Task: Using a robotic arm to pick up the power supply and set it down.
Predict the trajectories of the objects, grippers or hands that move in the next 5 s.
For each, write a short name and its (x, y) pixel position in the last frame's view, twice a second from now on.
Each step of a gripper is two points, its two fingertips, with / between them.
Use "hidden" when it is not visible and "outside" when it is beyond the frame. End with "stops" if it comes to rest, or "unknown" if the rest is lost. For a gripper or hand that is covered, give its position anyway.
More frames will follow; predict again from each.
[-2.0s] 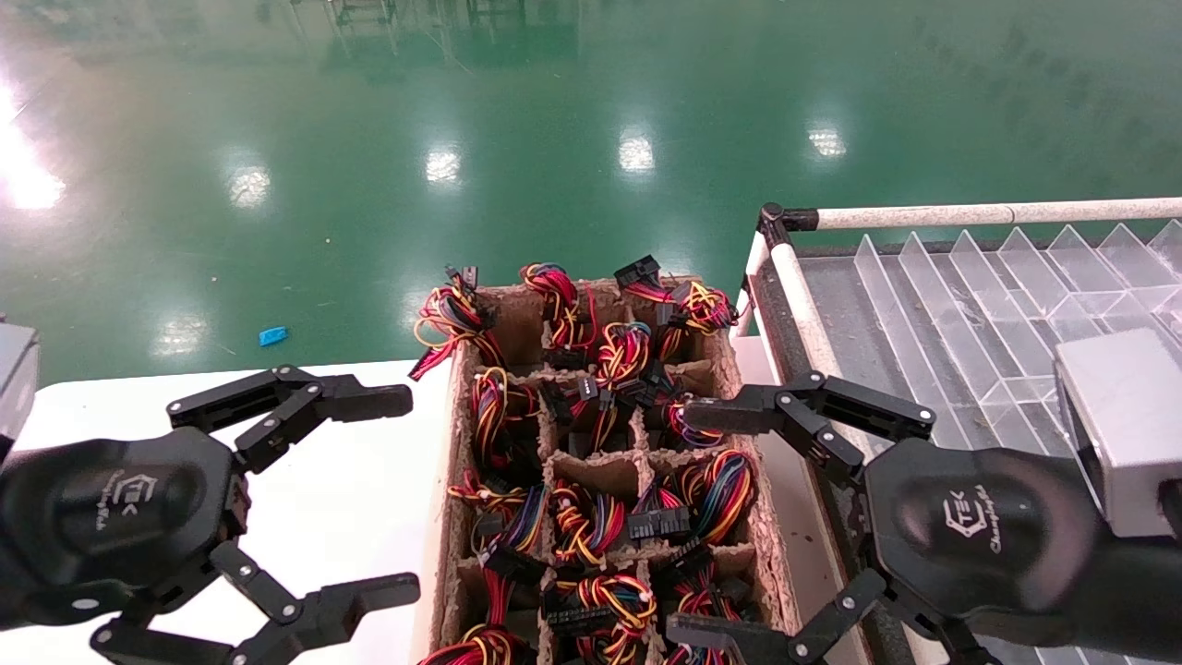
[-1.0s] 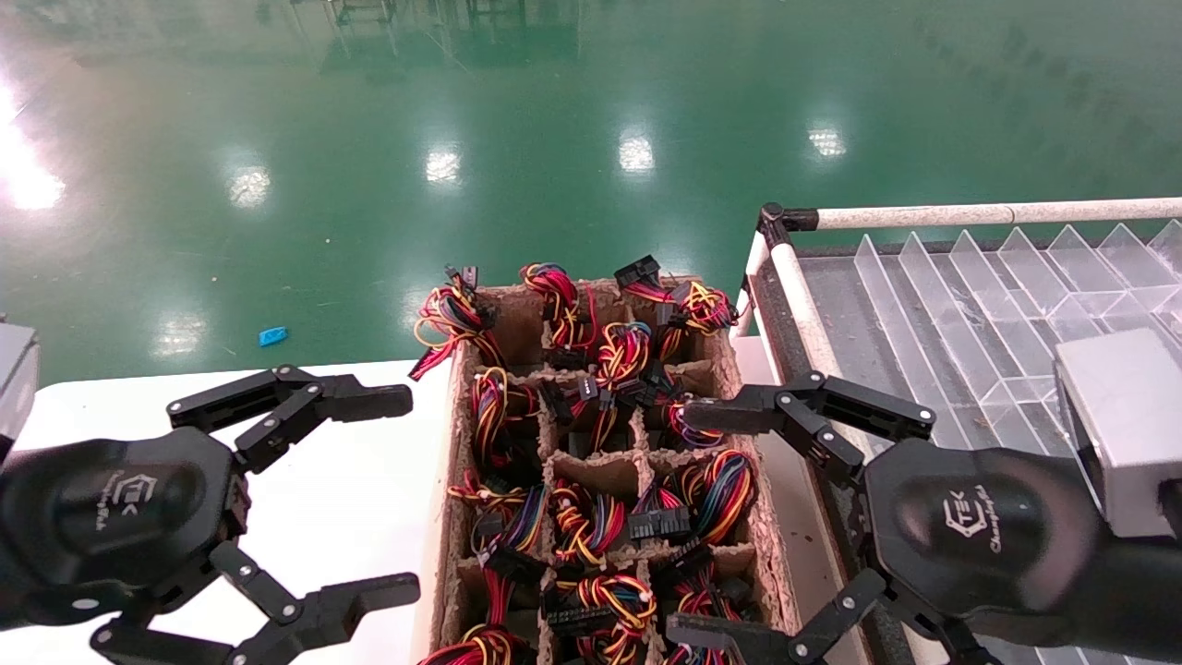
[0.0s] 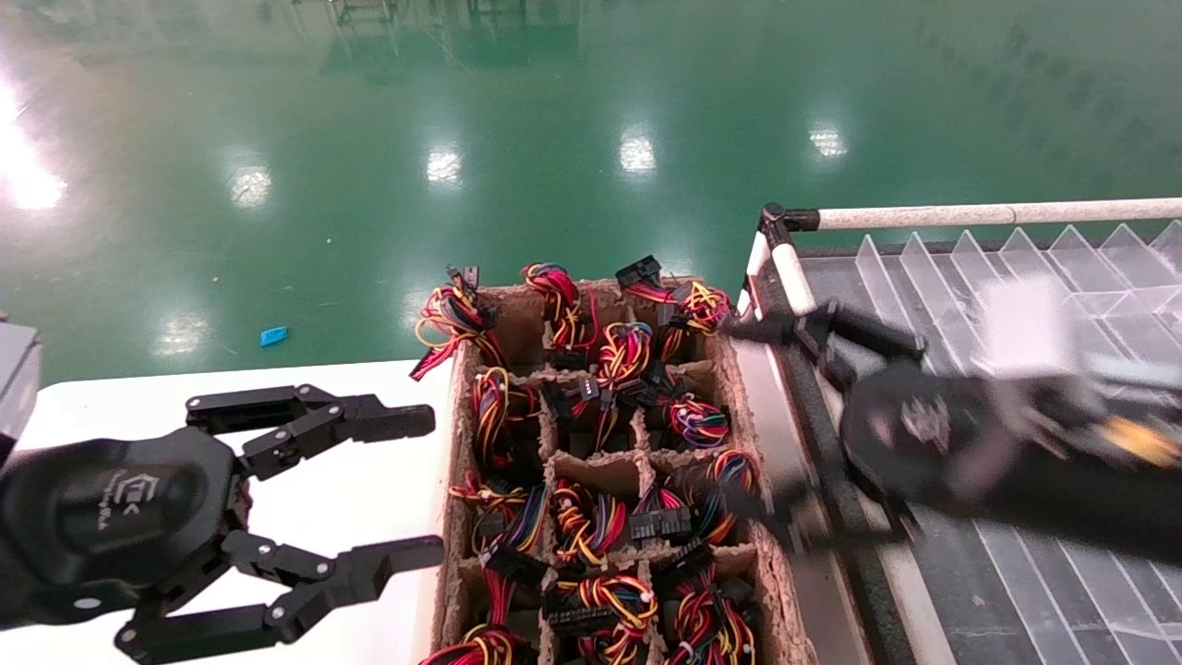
grey power supply with colored cables: (674, 340) (674, 340) (674, 340) (673, 340) (673, 340) (672, 325) (684, 247) (741, 122) (853, 177) (868, 196) (851, 220)
robot's left gripper: (431, 559)/(427, 422) (446, 515)/(443, 454) (448, 491)/(447, 475) stops
robot's right gripper: (700, 456)/(732, 351) (703, 347)/(742, 276) (688, 326)/(721, 263) (692, 323)/(713, 279) (697, 320)/(705, 301) (697, 276)/(703, 261) (738, 98)/(745, 79) outside (937, 15)/outside (944, 78)/(951, 61) (911, 99)/(917, 83)

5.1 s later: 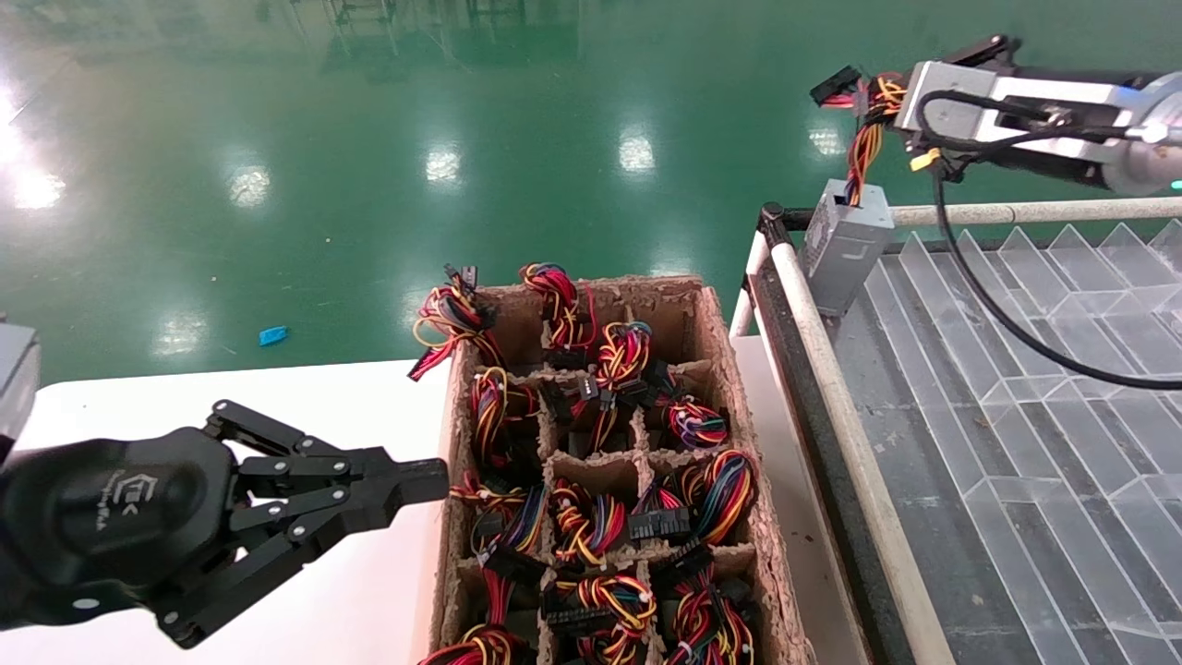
robot's left gripper: (448, 487)/(448, 478) (448, 487)/(448, 478) (448, 487)/(448, 478) (448, 487)/(448, 478) (448, 487)/(448, 478) (448, 487)/(448, 478) (448, 492)/(447, 474) (444, 521)/(441, 449) (429, 564)/(424, 418) (416, 585)/(413, 406) (414, 587)/(411, 404)
robot's right gripper: (904, 101)/(910, 85) (879, 109)/(885, 94) (871, 118)/(876, 100) (862, 130)/(874, 92) (859, 109)/(889, 33) (829, 132)/(873, 39) (768, 223)/(811, 134) (722, 325)/(760, 229) (698, 469)/(723, 345) (708, 627)/(712, 453) (707, 618)/(713, 448)

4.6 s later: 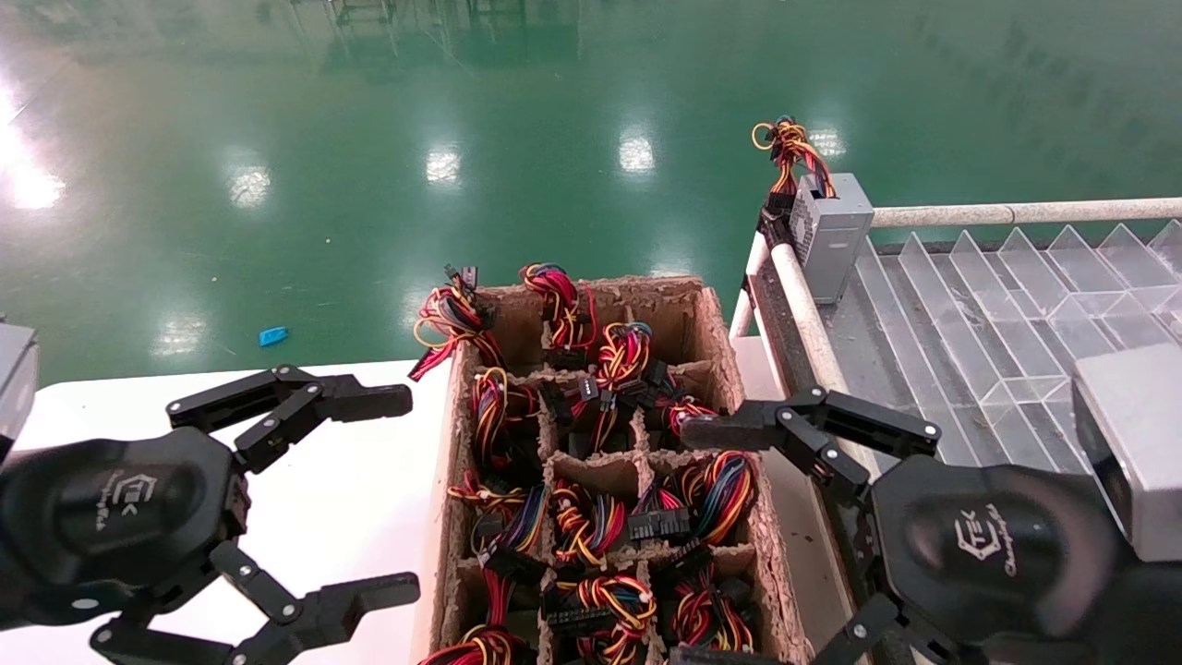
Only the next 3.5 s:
robot's right gripper: (709, 634)/(712, 457) (707, 615)/(713, 446) (706, 607)/(713, 441) stops

